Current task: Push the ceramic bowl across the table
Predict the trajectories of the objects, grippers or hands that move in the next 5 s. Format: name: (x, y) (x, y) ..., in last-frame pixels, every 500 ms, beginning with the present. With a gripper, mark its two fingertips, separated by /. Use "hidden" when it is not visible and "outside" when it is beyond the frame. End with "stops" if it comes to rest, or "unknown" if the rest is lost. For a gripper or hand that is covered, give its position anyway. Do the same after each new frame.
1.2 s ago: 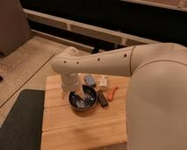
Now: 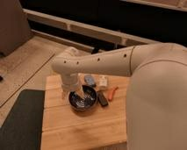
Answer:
black ceramic bowl: (83, 98) (83, 98) (83, 98) (83, 98) (83, 98) (83, 98) (83, 98) (83, 98) (83, 98) (82, 99) (77, 97)
robot's right gripper: (65, 99)/(83, 97) (65, 99)/(83, 97) (65, 98)/(83, 96) (67, 89)/(84, 84) (65, 94)/(81, 89) (64, 98)/(78, 92) (67, 95)/(82, 90) (79, 96)/(94, 92) (78, 98)/(92, 94) (76, 100)/(90, 96) (65, 96)/(79, 91)

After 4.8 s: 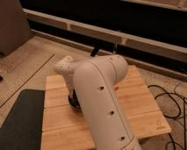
black ceramic bowl: (82, 99) (70, 95) (63, 94) (63, 94) (63, 94) (63, 94) (63, 94) (57, 93) (46, 91) (38, 92) (36, 92)
robot's right gripper: (71, 98)/(84, 93) (59, 95)/(72, 90) (45, 88)/(60, 84) (45, 88)/(59, 83) (47, 88)/(61, 82) (59, 88)/(73, 82) (55, 98)/(68, 91) (47, 99)/(60, 93) (36, 95)/(49, 88) (30, 92)/(43, 86) (30, 92)/(43, 85)

